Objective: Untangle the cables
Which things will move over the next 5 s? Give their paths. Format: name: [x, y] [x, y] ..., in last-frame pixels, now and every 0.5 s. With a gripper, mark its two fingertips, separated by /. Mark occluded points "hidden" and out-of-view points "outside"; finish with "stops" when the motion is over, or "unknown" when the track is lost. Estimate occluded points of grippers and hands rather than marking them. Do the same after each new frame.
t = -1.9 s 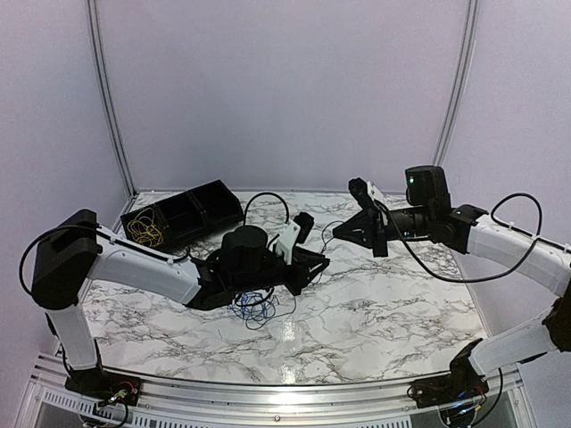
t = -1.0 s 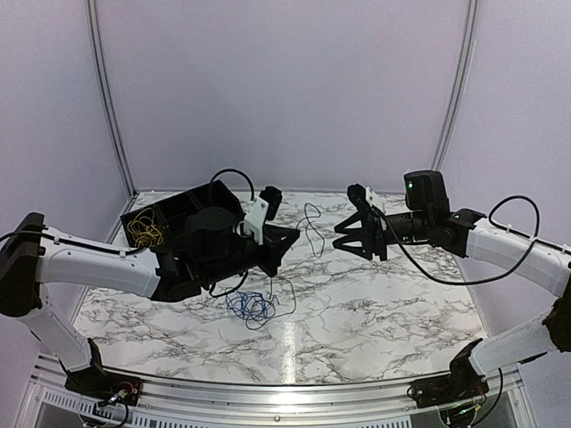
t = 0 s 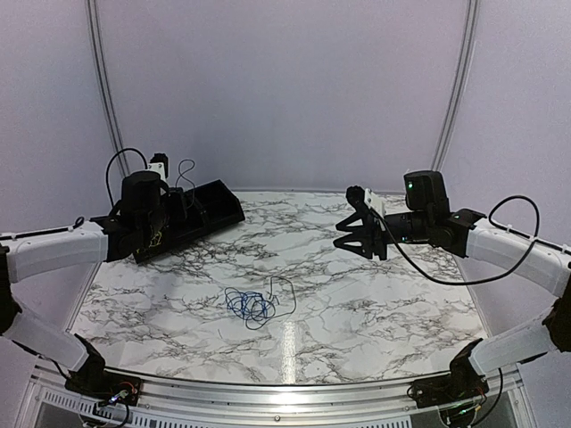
thin black cable: [186, 184] [198, 189] [191, 201] [190, 203] [190, 207] [189, 213] [190, 213] [189, 214] stops
robot's left gripper: [178, 193]/[178, 193] [189, 196]/[190, 196] [183, 207]/[183, 207] [181, 211]/[181, 211] [176, 208]/[187, 206] [176, 196]/[190, 193] [192, 202]/[203, 200] [198, 203]/[198, 203] [185, 206]/[185, 206] [185, 212]/[185, 212] [176, 200]/[190, 197]
robot's right gripper: [335, 243]/[338, 227] [336, 244]/[338, 229] [335, 246]/[338, 231] [335, 252]/[338, 237] [335, 252]/[338, 237] [335, 253]/[338, 238] [335, 254]/[338, 240] stops

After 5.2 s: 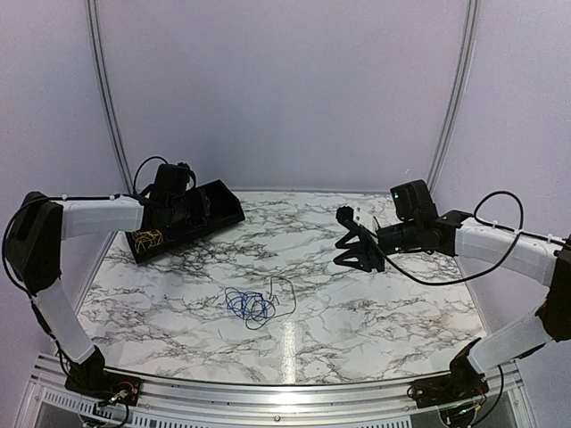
robot's left gripper: [192, 206]/[207, 202] [196, 219]/[208, 215] [196, 217]/[199, 216] [190, 216]/[190, 216] [179, 207]/[179, 207] [183, 218]/[186, 216] [168, 195]/[181, 190] [178, 183]/[205, 183] [196, 201]/[215, 204] [198, 202]/[216, 205] [230, 222]/[248, 228]
robot's right gripper: [335, 260]/[338, 246] [335, 261]/[338, 246] [336, 261]/[338, 247] [336, 261]/[338, 247] [335, 262]/[337, 248] [335, 262]/[337, 248] [333, 265]/[335, 251] [314, 280]/[316, 269] [301, 301]/[304, 293] [289, 297]/[290, 295] [288, 274]/[288, 274]

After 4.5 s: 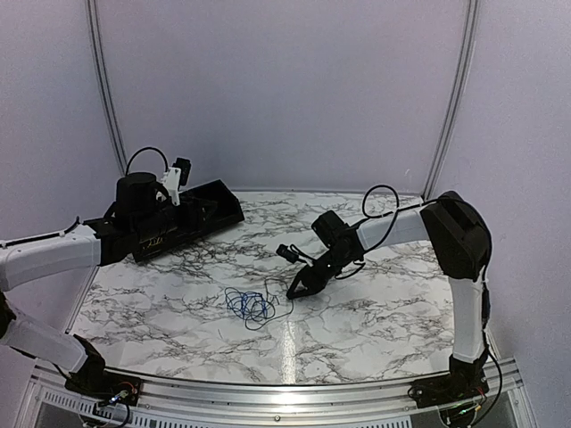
thin black cable: [270, 305] [273, 295] [276, 290] [280, 273] [303, 195] [319, 168] [319, 209] [315, 230] [310, 222] [271, 214] [231, 206]
robot's left gripper: [198, 202]/[216, 205] [230, 222]/[248, 228] [258, 284]/[274, 286] [268, 296]/[279, 296] [263, 301]/[272, 301] [259, 301]/[273, 302] [282, 288]/[300, 300] [297, 261]/[320, 274] [312, 255]/[317, 258] [307, 241]/[307, 241] [254, 197]/[254, 197]
robot's right gripper: [289, 297]/[290, 295] [288, 274]/[288, 274] [289, 269]/[289, 269] [293, 263]/[293, 263] [321, 157]/[321, 157] [358, 89]/[358, 89] [336, 184]/[337, 184] [330, 206]/[330, 206] [329, 203]/[329, 202] [322, 226]/[325, 225] [320, 238]/[323, 235]

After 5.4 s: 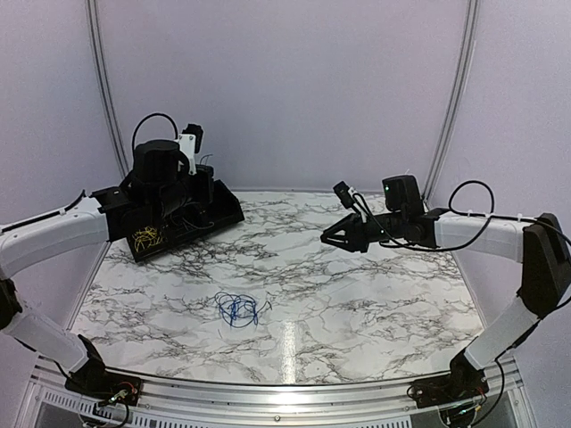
thin black cable: [199, 199] [192, 203] [187, 207] [183, 212] [182, 216] [180, 218] [179, 219] [179, 219] hidden [179, 219] [179, 219]
robot's left gripper: [212, 172]/[212, 172] [193, 173]/[193, 173] [194, 188]/[194, 188] [191, 197]/[191, 197] [183, 215]/[183, 215] [184, 213]/[184, 213] [173, 204]/[185, 201] [172, 188]/[198, 188] [186, 223]/[215, 234] [158, 220]/[192, 229] [164, 218]/[193, 228]
robot's right gripper: [322, 238]/[325, 234] [324, 241]/[327, 236] [325, 241]/[328, 235] [325, 243]/[328, 237] [326, 244]/[329, 238] [325, 243]/[328, 237] [325, 244]/[328, 238] [325, 245]/[328, 239] [303, 275]/[303, 264] [281, 311]/[276, 294] [270, 310]/[267, 297]

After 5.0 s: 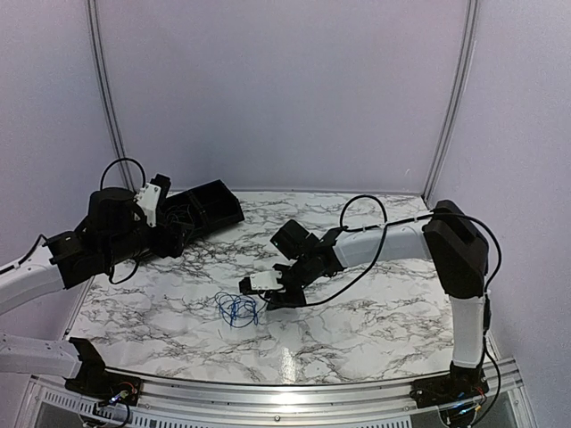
thin blue cable: [241, 309] [257, 301] [254, 303] [264, 282] [289, 247] [310, 228] [300, 297] [287, 333] [281, 337] stops
thin blue cable: [236, 309] [254, 309] [252, 309] [262, 302] [274, 293] [270, 286] [256, 307] [251, 319] stops
robot's left gripper: [165, 218]/[193, 228] [197, 267]/[216, 279] [231, 290]/[250, 311] [264, 283]/[277, 293] [276, 297]/[284, 304] [255, 305]/[261, 309] [236, 292]/[239, 294] [253, 300]/[255, 302] [238, 301]/[240, 301] [238, 306]/[239, 306] [237, 306]/[238, 306]
robot's right gripper: [269, 309]/[267, 298] [268, 281]/[268, 281] [269, 283]/[269, 283] [266, 271]/[266, 271] [315, 150]/[315, 150] [375, 104]/[375, 104] [367, 230]/[372, 222] [320, 300]/[319, 281] [274, 320]/[275, 306] [262, 323]/[264, 312] [256, 325]/[259, 315]

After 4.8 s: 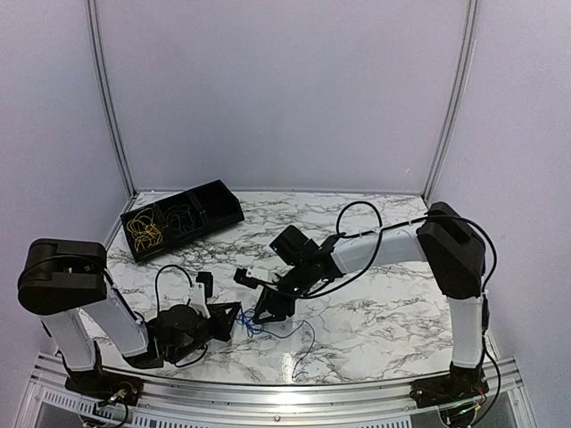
thin blue cable: [279, 336] [282, 323] [301, 258] [327, 237] [399, 143] [374, 205] [318, 307] [315, 313] stops
thin blue cable: [248, 321] [248, 314] [255, 279] [260, 266] [266, 260] [233, 306] [240, 312] [244, 300] [247, 297] [249, 285] [260, 272]
robot's left gripper: [238, 306]/[239, 306] [236, 305]/[237, 306] [221, 311]/[221, 311] [209, 308]/[209, 308] [195, 307]/[196, 307] [198, 306]/[198, 306] [211, 284]/[211, 284] [219, 268]/[219, 268] [221, 269]/[221, 269] [203, 282]/[214, 284] [191, 283]/[204, 285]
robot's right gripper: [255, 322]/[257, 312] [258, 321]/[259, 320] [296, 229]/[296, 229] [325, 202]/[325, 201] [396, 124]/[396, 124] [370, 180]/[370, 180] [317, 279]/[316, 263] [266, 301]/[268, 288] [254, 294]/[254, 289] [257, 261]/[257, 261] [263, 247]/[263, 247]

